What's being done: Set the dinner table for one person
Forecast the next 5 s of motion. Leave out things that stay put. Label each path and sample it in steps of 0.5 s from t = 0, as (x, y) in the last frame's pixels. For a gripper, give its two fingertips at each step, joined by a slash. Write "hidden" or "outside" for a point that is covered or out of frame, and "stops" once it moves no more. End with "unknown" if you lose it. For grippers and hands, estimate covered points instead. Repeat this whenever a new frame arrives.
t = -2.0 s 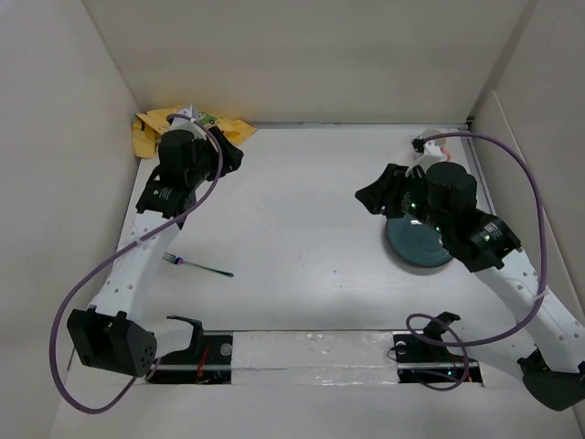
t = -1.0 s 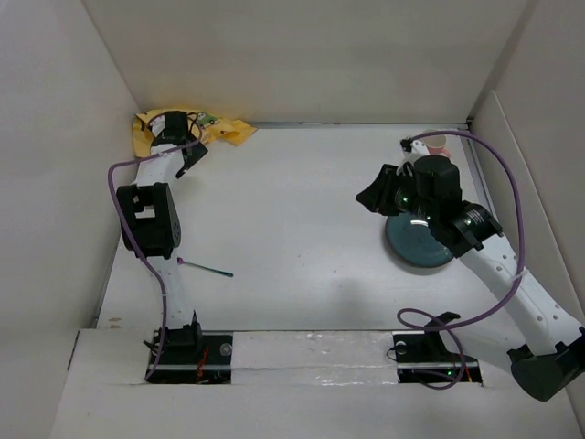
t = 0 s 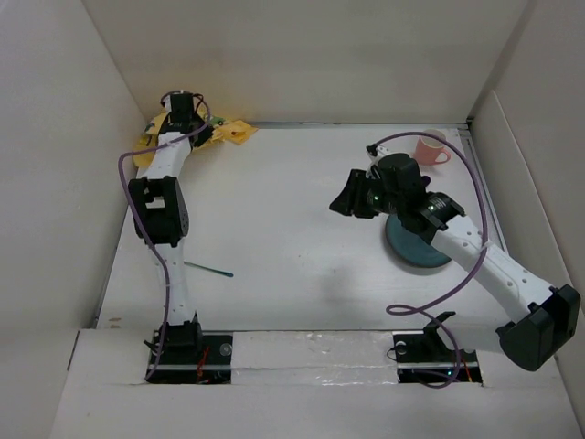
yellow placemat with cars: (190, 134) (226, 167) (248, 189) (258, 204) (260, 211) (285, 209) (294, 205) (293, 195) (288, 184) (286, 189) (286, 189)
robot's left gripper: (209, 135)/(211, 134) (212, 144)/(215, 142) (247, 180)/(250, 179) (256, 216)/(259, 216) (257, 235)/(259, 235) (249, 237)/(266, 233) (230, 227)/(256, 220) (253, 203)/(255, 203) (203, 139)/(229, 131) (204, 217)/(216, 214) (186, 235)/(208, 224)
robot's right gripper: (330, 206)/(339, 206) (328, 196)/(330, 196) (310, 194)/(328, 199) (305, 186)/(322, 192) (319, 195)/(319, 195) (356, 171)/(356, 171) (366, 168)/(366, 168) (355, 166)/(355, 166) (363, 168)/(363, 168) (358, 209)/(358, 209) (357, 208)/(366, 211)

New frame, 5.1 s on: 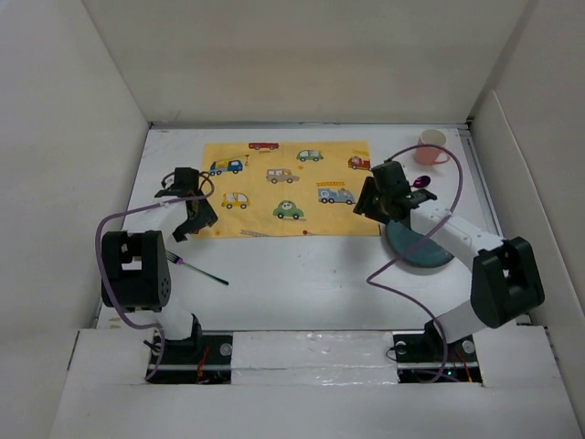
yellow placemat with cars: (286, 189) (286, 189) (286, 190) (287, 196) (289, 203) stops
teal plate: (421, 235) (421, 235) (421, 235) (421, 235) (421, 235) (421, 235) (421, 235) (420, 229) (424, 216) (390, 198) (303, 186)
robot's left gripper: (186, 237)/(208, 225) (188, 239)/(205, 229) (196, 233)/(198, 232) (195, 242)/(198, 240) (193, 246)/(199, 243) (203, 178)/(207, 176) (275, 205)/(285, 205) (275, 213)/(290, 215) (272, 211)/(286, 213) (271, 168)/(290, 170) (251, 173)/(271, 173)
robot's right gripper: (356, 210)/(369, 215) (360, 223)/(373, 228) (364, 226)/(367, 227) (369, 237)/(369, 237) (371, 248)/(372, 248) (414, 204)/(414, 204) (451, 241)/(458, 261) (439, 249)/(442, 266) (442, 240)/(442, 240) (430, 194)/(430, 194) (322, 192)/(322, 192)

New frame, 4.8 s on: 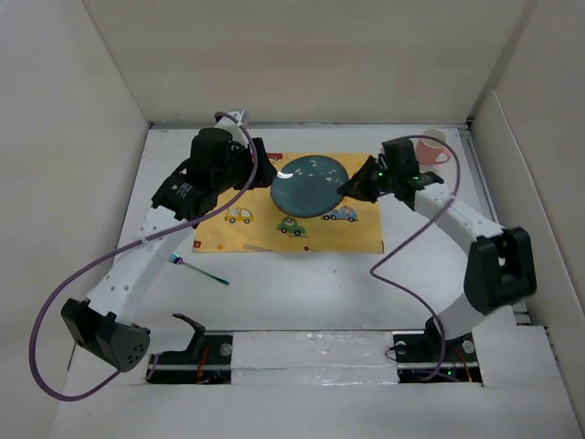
teal plate: (310, 186) (289, 187) (278, 191) (282, 200) stops
pink mug: (431, 148) (431, 148) (431, 148) (431, 148) (431, 148) (431, 148) (430, 148) (423, 134) (364, 145) (358, 149) (360, 157)
robot's left gripper: (256, 171)/(276, 171) (246, 182)/(266, 181) (247, 185)/(267, 184) (249, 186)/(269, 186) (260, 198)/(263, 198) (257, 202)/(270, 203) stops
robot's right gripper: (339, 190)/(339, 190) (313, 189)/(313, 189) (303, 194)/(303, 194) (309, 200)/(322, 209) (433, 124)/(433, 124) (442, 135)/(453, 148) (445, 148)/(445, 148) (439, 137)/(439, 137) (368, 138)/(368, 138) (371, 144)/(371, 144) (370, 147)/(375, 149)

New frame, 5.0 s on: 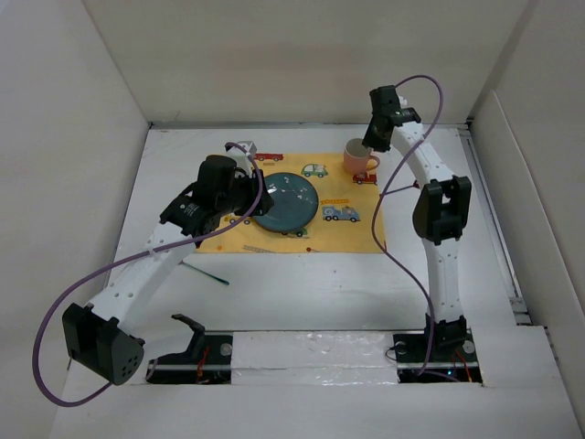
purple spoon: (404, 187) (404, 187) (404, 187) (404, 187) (407, 191) (407, 195) (362, 178) (338, 195) (335, 201) stops
robot's left gripper: (261, 200)/(273, 202) (263, 201)/(275, 202) (267, 200)/(279, 202) (268, 204)/(280, 205) (265, 204)/(278, 206) (264, 204)/(276, 206) (264, 204)/(276, 204) (246, 204)/(248, 202) (208, 251)/(220, 237) (202, 279)/(216, 258) (182, 278)/(192, 263)
robot's right gripper: (370, 146)/(375, 148) (406, 143)/(406, 143) (409, 180)/(418, 188) (403, 184)/(412, 190) (407, 188)/(412, 191) (424, 196)/(424, 196) (374, 154)/(374, 154) (338, 188)/(338, 188) (335, 194)/(336, 194) (334, 196)/(341, 197) (324, 200)/(325, 200)

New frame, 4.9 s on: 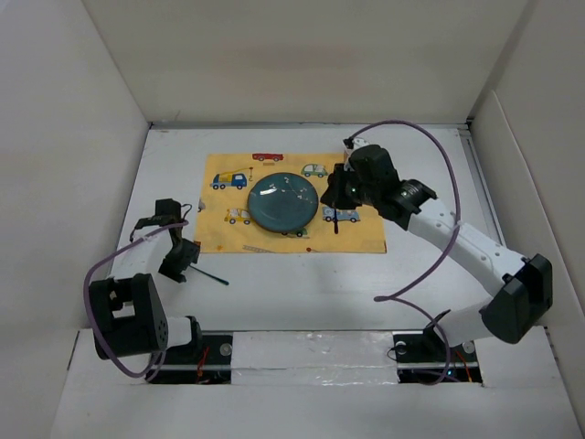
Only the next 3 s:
iridescent fork: (197, 268) (197, 269) (196, 270) (210, 216) (223, 191) (231, 197) (231, 206)
robot's left gripper: (183, 279)/(193, 263) (183, 272)/(190, 262) (187, 267)/(189, 265) (199, 194)/(202, 192) (224, 184)/(227, 184) (235, 192)/(237, 192) (229, 198)/(232, 198)
robot's right gripper: (322, 198)/(322, 198) (322, 203)/(326, 204) (321, 204)/(326, 204) (335, 202)/(339, 203) (349, 217)/(359, 218) (354, 221)/(364, 223) (354, 222)/(364, 224)

